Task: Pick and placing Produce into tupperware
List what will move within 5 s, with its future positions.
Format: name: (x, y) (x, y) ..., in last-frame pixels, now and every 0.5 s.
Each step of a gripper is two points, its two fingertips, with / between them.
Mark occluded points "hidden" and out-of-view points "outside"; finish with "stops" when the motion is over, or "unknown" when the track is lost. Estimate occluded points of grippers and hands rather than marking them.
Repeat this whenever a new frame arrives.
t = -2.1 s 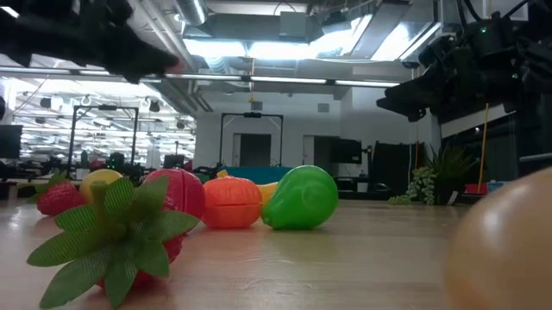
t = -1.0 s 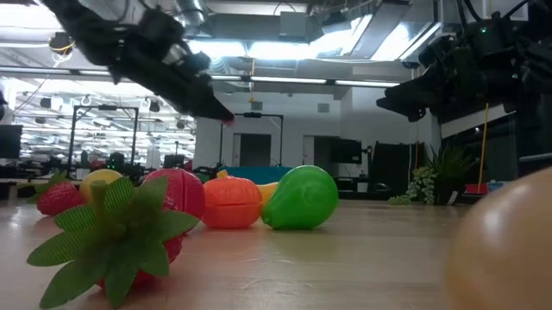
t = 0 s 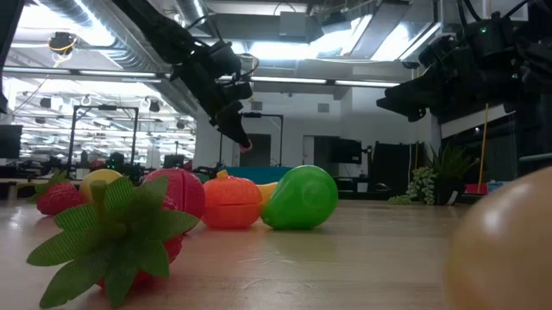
robot's left gripper: (247, 146)/(248, 146) (251, 156)/(252, 156) (247, 162)/(248, 162) (245, 169)/(246, 170) (243, 169)/(245, 171) (248, 160)/(250, 162) (242, 119)/(243, 118) (208, 94)/(207, 91) (177, 86)/(174, 81) (164, 99)/(160, 93) (164, 93)/(159, 86)
robot's right gripper: (384, 94)/(376, 103) (384, 94)/(376, 104) (384, 94)/(376, 104) (384, 94)/(376, 104) (384, 95)/(376, 104) (384, 95)/(376, 104) (385, 100)/(377, 110) (382, 96)/(373, 107) (390, 100)/(379, 112) (376, 114)/(364, 125) (335, 162)/(327, 166)

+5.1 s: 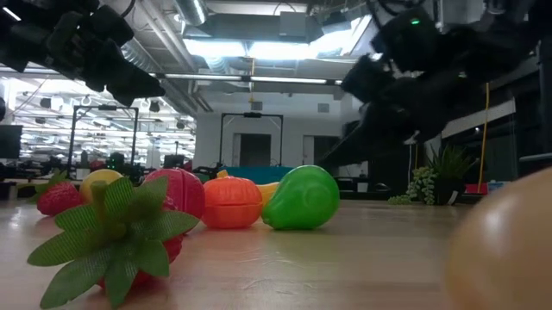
small pink toy fruit: hidden hidden hidden hidden hidden hidden hidden (377, 106) (392, 111) (406, 82) (404, 52)
robot's right gripper: (324, 164)/(316, 168) (313, 185)/(302, 191) (312, 208)/(303, 208) (304, 207)/(296, 207) (303, 206)/(299, 207) (302, 201)/(299, 202) (326, 138)/(323, 141) (367, 114)/(364, 116) (396, 109)/(393, 111) (403, 90)/(400, 93) (410, 46)/(404, 50)

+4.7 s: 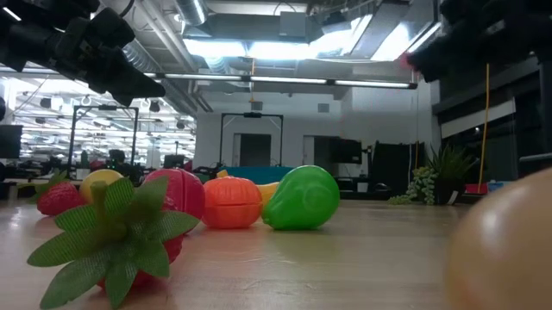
small pink toy fruit: (409, 60) (401, 46) (357, 65) (312, 84) (286, 101) (273, 122) (272, 143) (283, 155) hidden hidden hidden
robot's right gripper: (407, 60)/(402, 63) (401, 46)/(395, 49) (362, 68)/(359, 71) (310, 86)/(307, 88) (282, 101)/(279, 103) (271, 118)/(270, 120) (269, 150)/(269, 151) (284, 155)/(284, 156) (286, 157)/(286, 159) (283, 155)/(283, 158) (282, 146)/(283, 150)

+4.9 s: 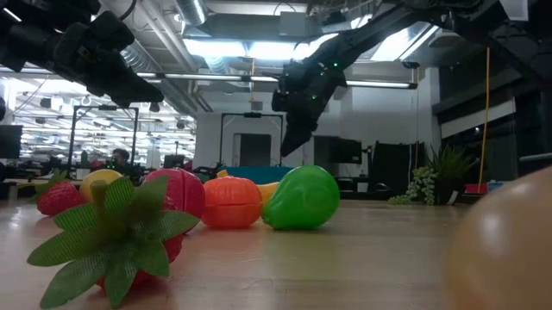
robot's left gripper: (163, 99)/(161, 96) (166, 94)/(163, 90) (167, 96)/(166, 93) (167, 107)/(164, 102) (169, 103)/(165, 97) (169, 102)/(166, 95) (167, 109)/(163, 100) (169, 115)/(155, 114) (175, 108)/(153, 109) (184, 109)/(158, 109) (179, 108)/(150, 105)
robot's right gripper: (282, 150)/(283, 154) (303, 114)/(303, 120) (322, 112)/(321, 118) (322, 114)/(321, 121) (322, 114)/(321, 121) (320, 112)/(319, 119) stops

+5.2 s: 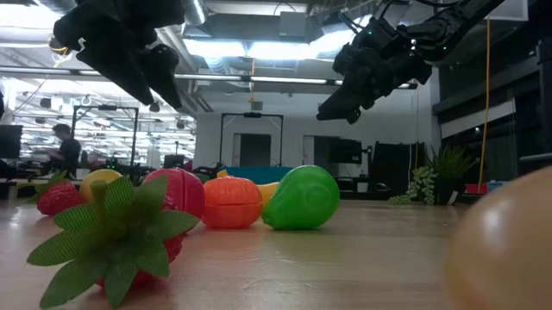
red toy strawberry: (59, 196) (59, 196) (59, 196) (59, 196) (55, 197) (47, 198) (41, 198) stops
robot's left gripper: (179, 108)/(151, 105) (167, 131)/(124, 135) (149, 138)/(83, 149) (153, 142)/(80, 157) (154, 167)/(76, 186) (159, 166)/(80, 185) (153, 168)/(78, 183) (144, 189)/(91, 200) (140, 191)/(101, 200) (127, 193)/(108, 199) (113, 195)/(128, 195)
robot's right gripper: (319, 110)/(317, 117) (319, 110)/(317, 117) (318, 107)/(316, 115) (313, 97)/(310, 106) (313, 94)/(309, 103) (313, 94)/(309, 103) (313, 94)/(309, 103) (313, 94)/(309, 104) (313, 95)/(309, 104) (317, 100)/(313, 109) (317, 100)/(313, 109)

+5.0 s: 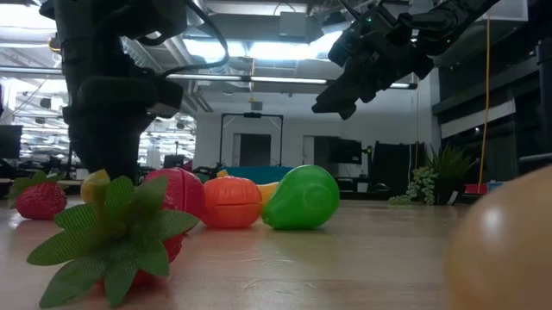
yellow toy lemon: (105, 189) (105, 189) (104, 189) (102, 189) (98, 189) (95, 189) (97, 188) (108, 187) (140, 173) (178, 130) (173, 87)
robot's left gripper: (113, 195)/(128, 195) (91, 197)/(109, 199) (100, 197)/(122, 197) (96, 214)/(114, 221) (99, 213)/(117, 218) (96, 214)/(110, 219) (94, 215)/(104, 219) (100, 214)/(104, 220) (169, 183)/(172, 185) (188, 150)/(189, 153) (194, 71)/(199, 67)

